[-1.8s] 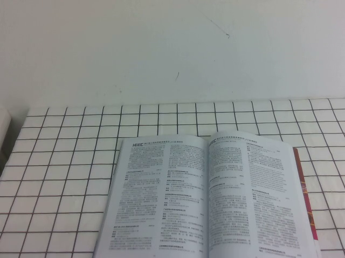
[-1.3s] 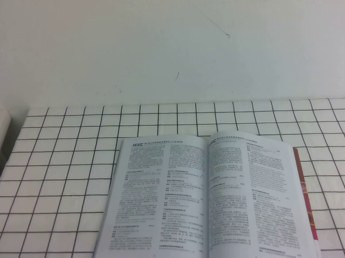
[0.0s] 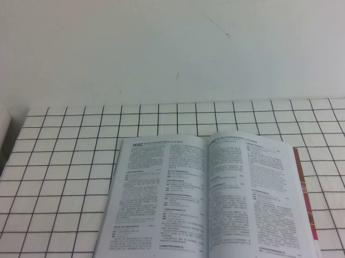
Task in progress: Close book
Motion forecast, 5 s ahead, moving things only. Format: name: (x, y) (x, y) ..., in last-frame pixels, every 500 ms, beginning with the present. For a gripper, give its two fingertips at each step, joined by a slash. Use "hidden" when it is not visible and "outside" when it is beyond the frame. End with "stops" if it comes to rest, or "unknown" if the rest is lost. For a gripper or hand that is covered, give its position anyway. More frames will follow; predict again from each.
HEEC catalogue book: (208, 198) (208, 198) (208, 198) (208, 198) (208, 198) (209, 198) (211, 199) (217, 197) (222, 196) (218, 196) (215, 196)
left gripper: outside outside outside (9, 181)/(9, 191) (53, 174)/(55, 187) (82, 178)/(81, 198) (111, 190)/(106, 212) (135, 177)/(135, 194) (158, 164)/(164, 176) (148, 170)/(150, 183) (138, 176)/(136, 189)
right gripper: outside outside outside outside (286, 178)/(290, 189) (255, 216)/(261, 226) (255, 223)/(263, 234) (256, 223)/(266, 235) (257, 224)/(269, 237) (261, 205)/(273, 217) (265, 186)/(277, 197)

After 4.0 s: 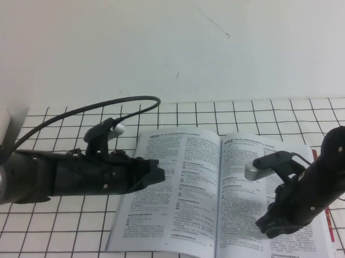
HEEC catalogue book: (222, 196) (218, 196) (215, 196) (211, 196) (213, 196) (216, 196) (219, 195) (222, 194) (227, 190) (220, 190) (220, 192)
left gripper: (158, 164)/(164, 176) (148, 170)/(150, 183) (138, 176)/(136, 189) (127, 182)/(122, 196) (130, 183)/(128, 198) (121, 179)/(119, 195) (109, 175)/(107, 191) (126, 177)/(126, 192) (144, 168)/(148, 180) (164, 174)/(161, 189) (143, 181)/(138, 196)
right gripper: (257, 224)/(269, 237) (261, 205)/(273, 217) (265, 186)/(277, 197) (270, 167)/(281, 178) (281, 140)/(293, 150) (265, 151)/(277, 162) (241, 172)/(253, 184) (237, 176)/(249, 188) stops

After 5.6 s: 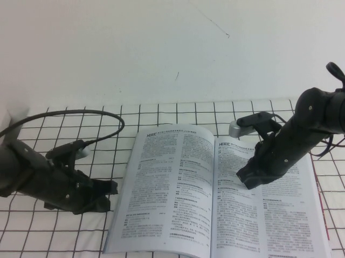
HEEC catalogue book: (219, 195) (218, 189) (218, 182) (243, 191) (268, 199) (273, 200) stops
left gripper: (117, 188)/(109, 205) (137, 166)/(133, 181) (157, 144)/(156, 157) (192, 132)/(186, 152) (227, 120)/(216, 146) (167, 130)/(139, 177) outside outside outside outside outside

